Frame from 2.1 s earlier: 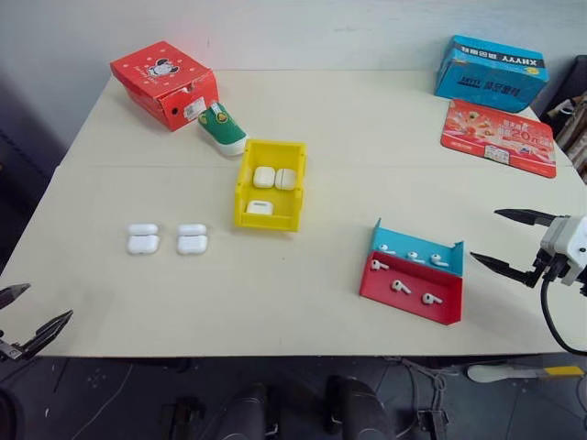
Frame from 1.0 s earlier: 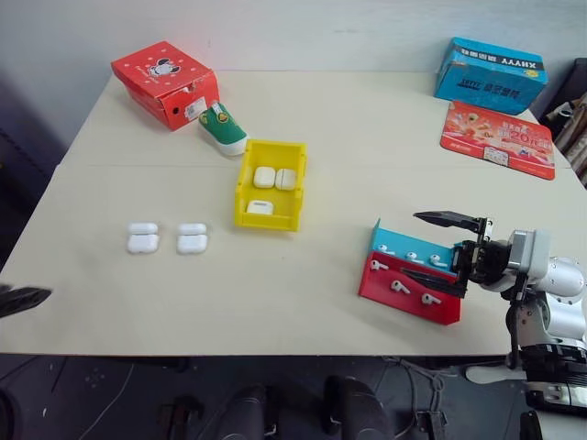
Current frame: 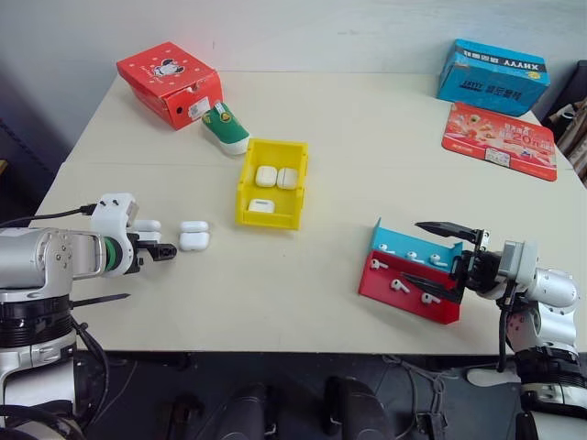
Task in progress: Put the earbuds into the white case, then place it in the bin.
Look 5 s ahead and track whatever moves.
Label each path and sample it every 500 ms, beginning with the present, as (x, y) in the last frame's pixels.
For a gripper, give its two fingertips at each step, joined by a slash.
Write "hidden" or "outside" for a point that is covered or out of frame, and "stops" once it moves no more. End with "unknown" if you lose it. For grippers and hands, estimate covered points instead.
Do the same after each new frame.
white earbud charging case: (145, 236) (149, 233) (153, 232) (164, 231) (206, 214) (262, 223) (299, 252) (319, 269) stops
white wireless earbud: (431, 299) (431, 299) (431, 299) (432, 299) (434, 300) (438, 302) stops
white wireless earbud: (438, 261) (439, 261) (440, 262) (439, 261) (442, 263) (446, 265) (448, 266) (454, 268) (452, 267) (451, 267) hidden
left gripper: (172, 247)/(176, 252) (171, 241)/(175, 247) (172, 234)/(176, 239) (176, 230)/(182, 239) (205, 205)/(228, 233) (256, 208)/(285, 251) (296, 232)/(318, 281) (317, 247)/(336, 298) stops
right gripper: (415, 224)/(401, 274) (410, 220)/(396, 271) (403, 218)/(386, 270) (407, 213)/(386, 264) (421, 212)/(401, 261) (452, 234)/(432, 281) (478, 264)/(460, 312) (446, 285)/(434, 329) (442, 288)/(436, 311) stops

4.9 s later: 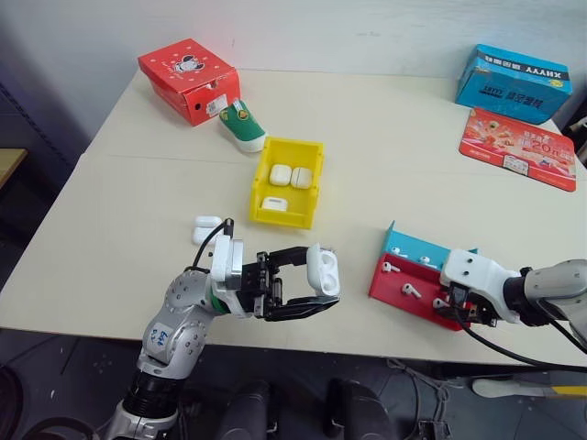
white earbud charging case: (323, 270) (321, 269) (318, 247) (312, 229) (308, 229) (310, 236) (309, 235) (293, 250) (301, 255) stops
white wireless earbud: (441, 303) (441, 301) (418, 235) (334, 194) (324, 211) (316, 220) (317, 225) (299, 242) (307, 246) stops
left gripper: (319, 249)/(340, 299) (317, 247)/(338, 297) (315, 226)/(336, 279) (308, 214)/(327, 261) (305, 214)/(323, 260) (307, 220)/(325, 267) (306, 216)/(325, 265) (291, 234)/(307, 277) (299, 236)/(316, 281) stops
right gripper: (441, 291)/(435, 310) (439, 295)/(436, 304) (414, 226)/(411, 242) (327, 183)/(323, 202) (321, 201)/(316, 218) (314, 210)/(309, 227) (362, 196)/(350, 253) (564, 290)/(526, 318) (523, 228)/(498, 261) (461, 240)/(457, 260) (451, 254)/(452, 270)

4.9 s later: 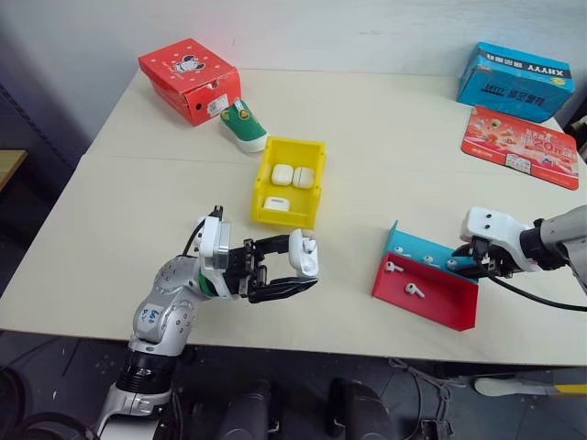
white earbud charging case: (304, 253) (302, 251) (300, 251) (304, 244) (325, 214) (335, 203) (334, 205) (332, 204) (326, 207) (338, 239) (337, 243)
white wireless earbud: (310, 245) (308, 243) (306, 242) (311, 236) (330, 204) (339, 196) (339, 197) (337, 196) (331, 199) hidden hidden
white wireless earbud: (454, 266) (453, 265) (450, 263) (438, 243) (381, 173) (348, 195) (342, 205) (338, 211) (334, 217) hidden hidden
left gripper: (302, 236)/(318, 280) (300, 234)/(317, 278) (298, 234)/(316, 277) (302, 228)/(320, 271) (321, 198)/(341, 240) (331, 189)/(353, 229) (330, 192)/(353, 230) (327, 192)/(350, 229) (321, 193)/(343, 234) (338, 222)/(349, 260) (337, 226)/(347, 263)
right gripper: (451, 254)/(452, 270) (450, 252)/(450, 269) (448, 258)/(447, 267) (435, 239)/(434, 249) (376, 170)/(374, 182) (347, 192)/(342, 203) (342, 196)/(337, 208) (343, 206)/(339, 230) (390, 224)/(388, 254) (349, 218)/(349, 224) (330, 236)/(330, 239)

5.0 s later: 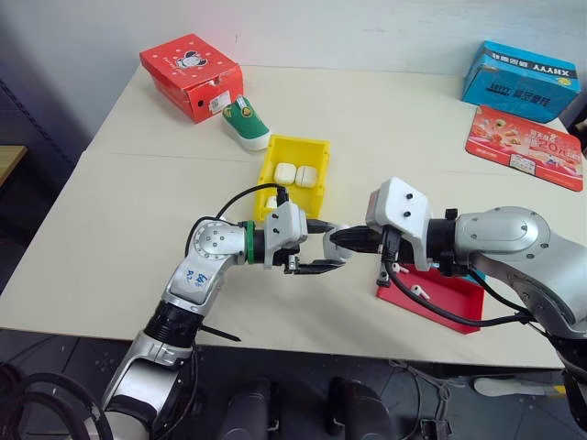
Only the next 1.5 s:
white earbud charging case: (337, 243) (315, 211) (294, 179) (285, 169)
left gripper: (337, 226)/(347, 263) (311, 198)/(327, 226) (285, 170)/(307, 190) (276, 157)/(300, 175)
right gripper: (330, 236)/(330, 239) (404, 230)/(384, 248) (477, 225)/(439, 258) (501, 224)/(456, 261)

